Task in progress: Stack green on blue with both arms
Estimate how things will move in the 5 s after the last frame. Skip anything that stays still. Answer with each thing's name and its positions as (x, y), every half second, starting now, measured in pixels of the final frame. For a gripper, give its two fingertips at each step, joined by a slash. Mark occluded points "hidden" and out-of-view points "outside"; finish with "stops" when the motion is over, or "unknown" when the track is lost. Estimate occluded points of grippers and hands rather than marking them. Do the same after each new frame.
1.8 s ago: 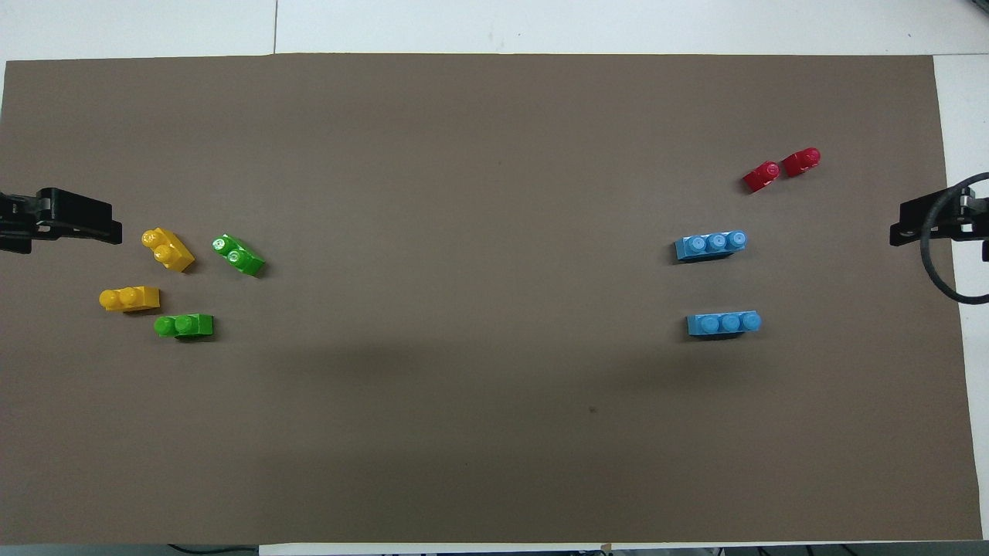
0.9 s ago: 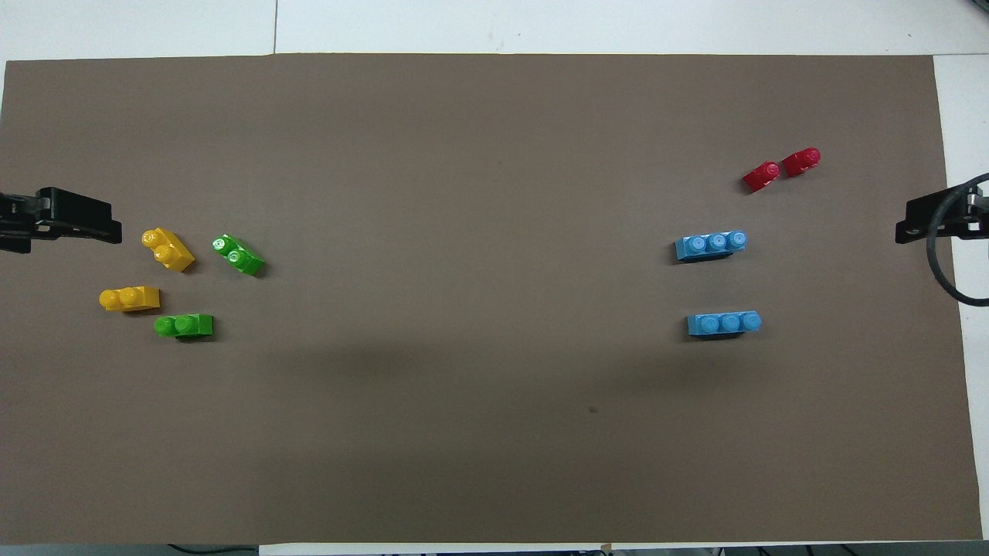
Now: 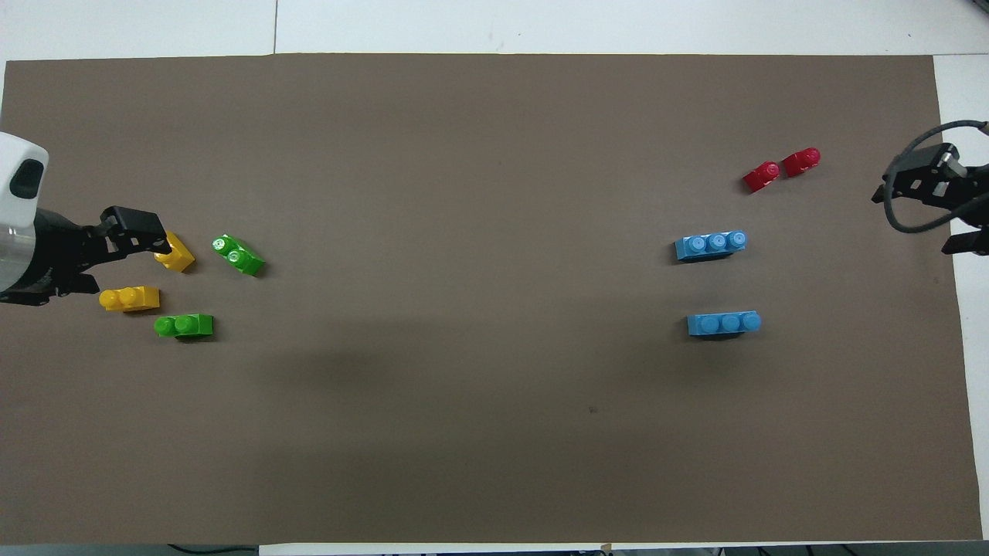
green toy brick: (238, 255) (238, 255) (238, 255) (238, 255) (238, 255) (238, 255) (238, 256) (227, 244) (222, 232) (220, 221) (278, 229)
long blue toy brick: (711, 246) (711, 246) (711, 246) (711, 246) (711, 246) (711, 246) (711, 246) (710, 246) (651, 243) (563, 239) (485, 264)
robot's left gripper: (163, 246)/(97, 283) (199, 238)/(154, 286) (229, 239)/(193, 286) (234, 230)/(205, 277) (237, 221)/(209, 268) (238, 224)/(215, 263) (235, 239)/(225, 255) (225, 229)/(215, 246) (194, 203)/(181, 222) (201, 197)/(188, 220) (268, 212)/(261, 239)
robot's right gripper: (941, 243)/(877, 194) (820, 243)/(800, 178) (767, 241)/(759, 183) (757, 259)/(743, 204) (755, 266)/(741, 213) (739, 270)/(728, 219) (729, 269)/(719, 218) (717, 255)/(713, 233) (693, 244)/(690, 224) (574, 246)/(573, 225) (478, 280)/(480, 259)

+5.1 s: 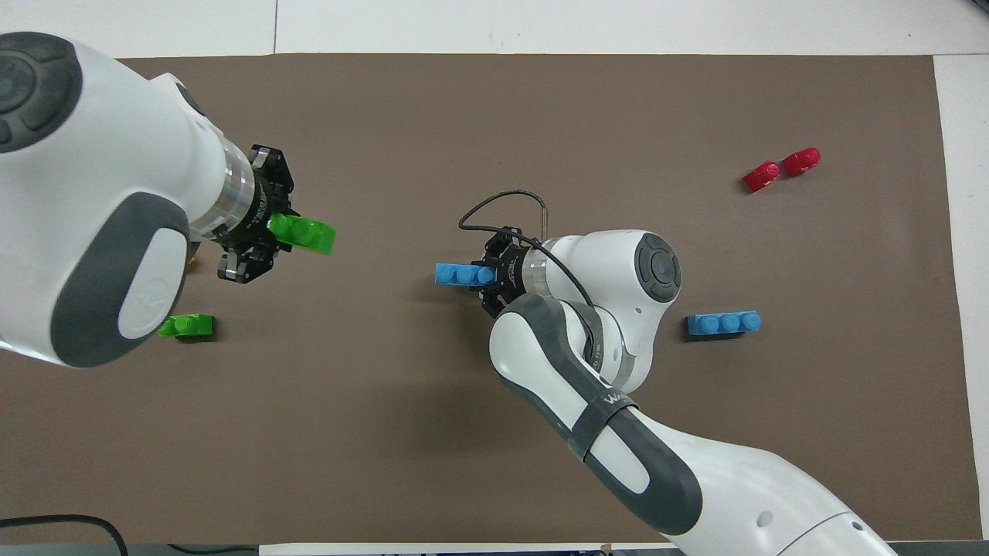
green toy brick: (301, 233) (376, 261) (430, 286) (451, 283) (459, 283) (459, 281) (462, 280) hidden (460, 276) stops
robot's left gripper: (288, 216)/(281, 242) (368, 247)/(364, 272) (414, 270)/(412, 294) (436, 270)/(436, 292) (442, 271)/(443, 292) (444, 266)/(445, 286) (447, 265)/(447, 286) (444, 257)/(444, 287) (414, 219)/(407, 278) (318, 179)/(309, 243) (210, 181)/(174, 244)
robot's right gripper: (476, 285)/(478, 264) (480, 291)/(480, 271) (480, 292)/(480, 273) (481, 291)/(481, 271) (481, 291)/(481, 271) (481, 290)/(482, 271) (481, 290)/(482, 270) (481, 289)/(482, 270) (483, 296)/(487, 243) (512, 263)/(518, 208) (592, 244)/(584, 185)

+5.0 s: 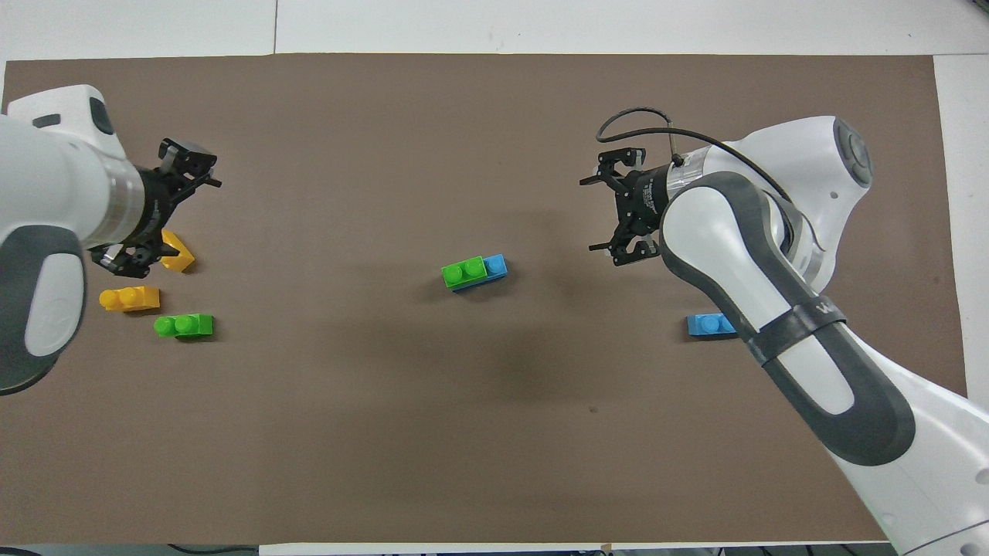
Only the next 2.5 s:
robot's left gripper: (210, 181)/(174, 244) (153, 212)/(83, 249) (116, 226)/(32, 250) (112, 246)/(25, 257) (103, 264)/(14, 276) (99, 264)/(11, 277)
robot's right gripper: (592, 244)/(584, 185) (674, 232)/(637, 180) (842, 222)/(779, 187) (942, 253)/(856, 236) (953, 252)/(869, 233) (967, 251)/(879, 233)

